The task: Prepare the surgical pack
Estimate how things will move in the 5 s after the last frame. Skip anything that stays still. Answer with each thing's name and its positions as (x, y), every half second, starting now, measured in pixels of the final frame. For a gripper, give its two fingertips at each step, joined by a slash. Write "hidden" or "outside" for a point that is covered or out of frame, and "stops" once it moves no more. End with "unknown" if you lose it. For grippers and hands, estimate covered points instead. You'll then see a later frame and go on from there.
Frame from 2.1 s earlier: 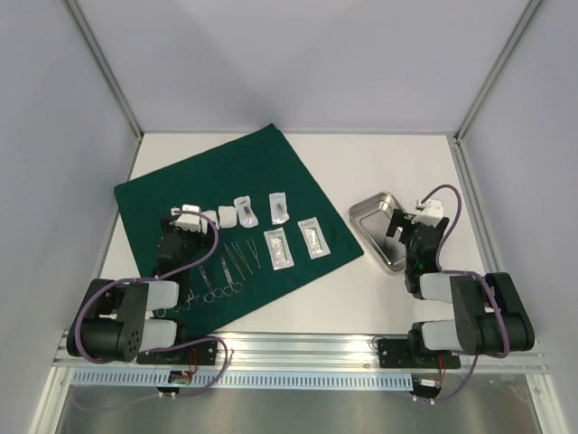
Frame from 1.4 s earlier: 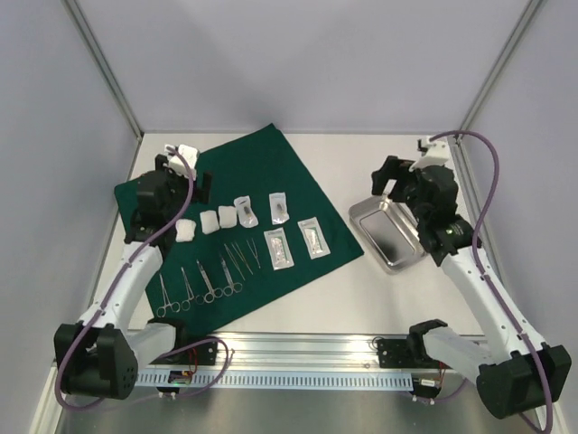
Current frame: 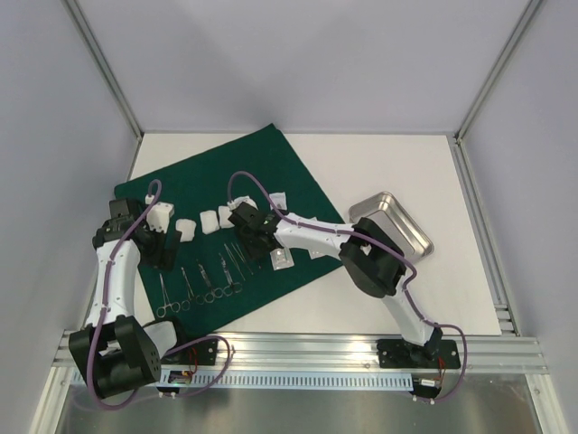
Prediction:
short steel tweezers: (254, 252) hidden hidden (384, 238) stops
medium steel tweezers: (242, 258) (242, 258) (242, 258) (242, 258) (242, 258) (242, 258) (242, 258) (242, 258) (242, 258) (263, 254) (340, 241)
robot's left gripper: (145, 262)/(173, 268) (146, 261)/(174, 267) (150, 249)/(177, 255) (155, 244)/(181, 251) (155, 244)/(181, 251) (155, 244)/(181, 252) (150, 248)/(177, 255) (145, 268)/(174, 274) (144, 270)/(174, 277) (149, 267)/(177, 274) (156, 249)/(183, 257)
robot's right gripper: (253, 257)/(262, 251) (257, 252)/(257, 252) (337, 209)/(337, 209) (382, 237)/(382, 237) (383, 239)/(383, 239) (382, 238)/(387, 235) (327, 210)/(356, 200) (245, 255)/(256, 247) (240, 263)/(248, 257) (246, 259)/(246, 259) (337, 200)/(337, 200)

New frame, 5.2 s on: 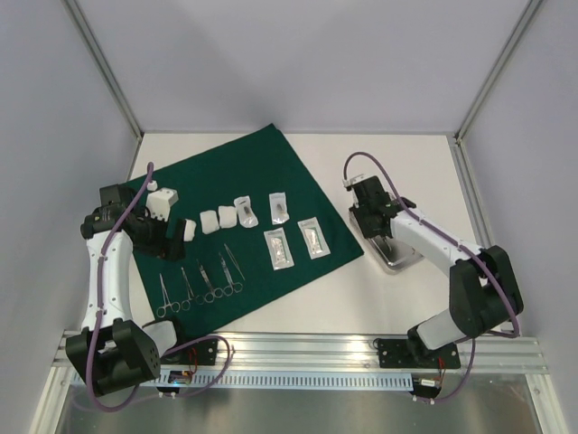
long steel tweezers: (234, 261) (234, 261) (234, 261) (234, 261) (234, 261) (234, 261) (234, 261) (240, 259) (338, 235) (384, 234) (382, 237)
robot's left gripper: (157, 249)/(184, 257) (157, 250)/(184, 258) (155, 251)/(183, 258) (155, 251)/(183, 258) (153, 251)/(182, 259) (136, 265)/(167, 271) (127, 273)/(159, 279) (129, 273)/(161, 279) (132, 267)/(163, 274) (134, 260)/(165, 266) (133, 260)/(165, 267)
robot's right gripper: (370, 230)/(370, 230) (378, 235)/(378, 235) (376, 237)/(376, 237) (375, 237)/(381, 235) (370, 214)/(377, 212) (245, 244)/(254, 237) (228, 265)/(237, 258) (235, 262)/(235, 262) (326, 206)/(326, 206) (384, 231)/(384, 231) (385, 234)/(385, 234)

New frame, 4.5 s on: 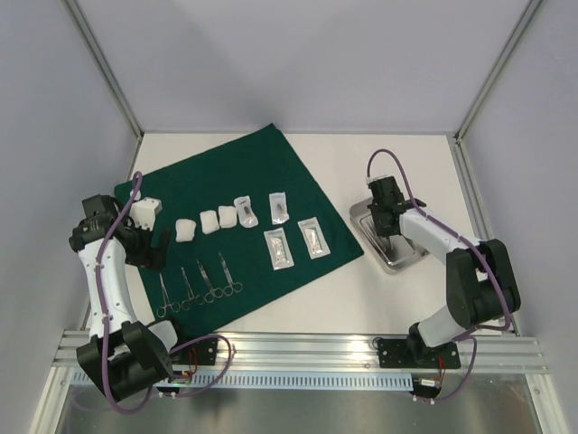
robot's left gripper: (134, 260)/(165, 266) (134, 260)/(165, 267) (134, 261)/(165, 268) (134, 261)/(165, 269) (134, 261)/(165, 269) (135, 262)/(165, 269) (135, 262)/(165, 270) (133, 263)/(164, 270) (131, 266)/(162, 273) (134, 277)/(165, 284) (135, 280)/(166, 288)
robot's right gripper: (385, 232)/(385, 232) (384, 234)/(384, 234) (382, 235)/(382, 235) (381, 235)/(381, 235) (379, 236)/(384, 234) (394, 218)/(394, 218) (390, 225)/(390, 225) (382, 227)/(382, 227) (387, 215)/(388, 215) (265, 245)/(273, 240) (220, 277)/(230, 269)

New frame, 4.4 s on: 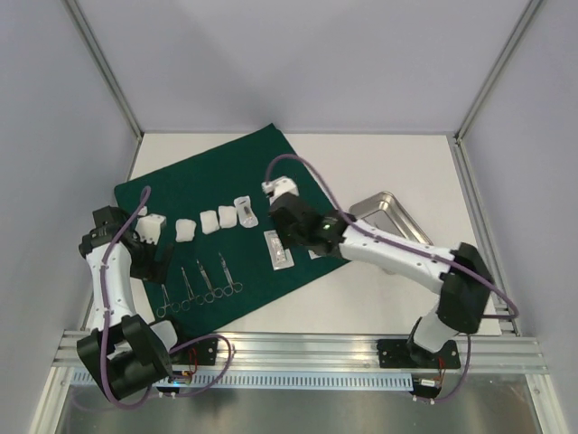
curved steel scissors: (228, 277) (228, 276) (228, 275) (228, 275) (235, 270) (315, 216) (382, 218) (399, 232) (399, 237) (398, 238) hidden
robot's left gripper: (134, 276)/(165, 283) (135, 280)/(166, 288) (136, 279)/(167, 287) (136, 279)/(167, 287) (136, 278)/(167, 287) (137, 267)/(168, 277) (142, 248)/(171, 257) (143, 248)/(172, 257) (143, 249)/(172, 258) (144, 249)/(172, 259) (139, 266)/(169, 275)
robot's right gripper: (282, 235)/(290, 231) (221, 277)/(231, 268) (225, 278)/(232, 274) (227, 276)/(227, 276) (234, 272)/(234, 272) (288, 209)/(288, 209) (386, 222)/(386, 222) (396, 234)/(396, 234) (396, 237)/(396, 237) (393, 237)/(399, 234) (359, 197)/(372, 194)

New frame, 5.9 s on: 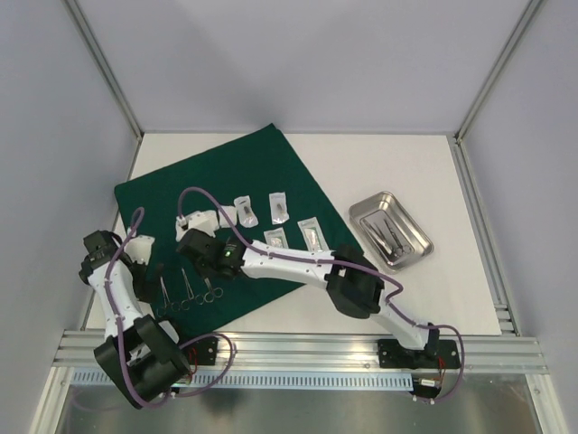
straight steel scissors: (209, 283) (209, 283) (209, 283) (208, 284) (211, 285) (219, 277) (265, 241) (342, 231) (398, 233) (398, 238) (396, 241)
robot's left gripper: (119, 297)/(152, 303) (117, 294)/(149, 299) (117, 293)/(150, 299) (119, 294)/(151, 299) (120, 292)/(152, 297) (123, 292)/(155, 298) (129, 291)/(159, 299) (131, 266)/(159, 274) (134, 260)/(161, 268) (134, 260)/(161, 268) (142, 258)/(166, 266)
robot's right gripper: (200, 268)/(210, 263) (206, 280)/(215, 275) (203, 283)/(211, 278) (205, 281)/(206, 281) (209, 284)/(211, 284) (214, 275)/(215, 275) (243, 244)/(244, 244) (359, 217)/(361, 216) (393, 228)/(394, 227) (393, 237)/(394, 236) (390, 233)/(398, 229)

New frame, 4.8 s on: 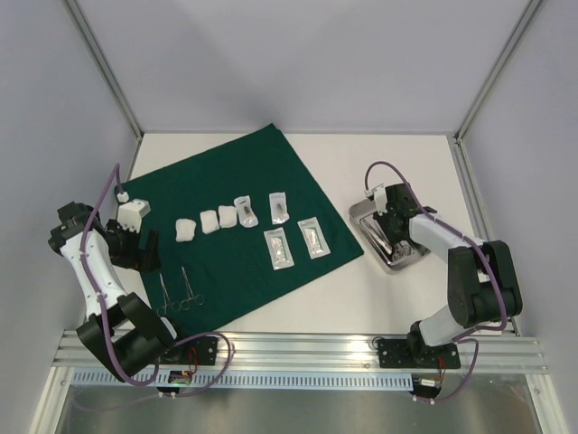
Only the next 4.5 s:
robot's left gripper: (134, 260)/(161, 267) (159, 280)/(177, 289) (149, 294)/(172, 302) (161, 295)/(174, 300) (161, 295)/(171, 298) (162, 293)/(171, 296) (160, 291)/(165, 292) (161, 296)/(165, 297) stops
robot's right gripper: (391, 238)/(396, 235) (386, 204)/(397, 202) (342, 233)/(353, 231) (320, 235)/(331, 233) (325, 237)/(336, 235) (327, 235)/(337, 233) stops

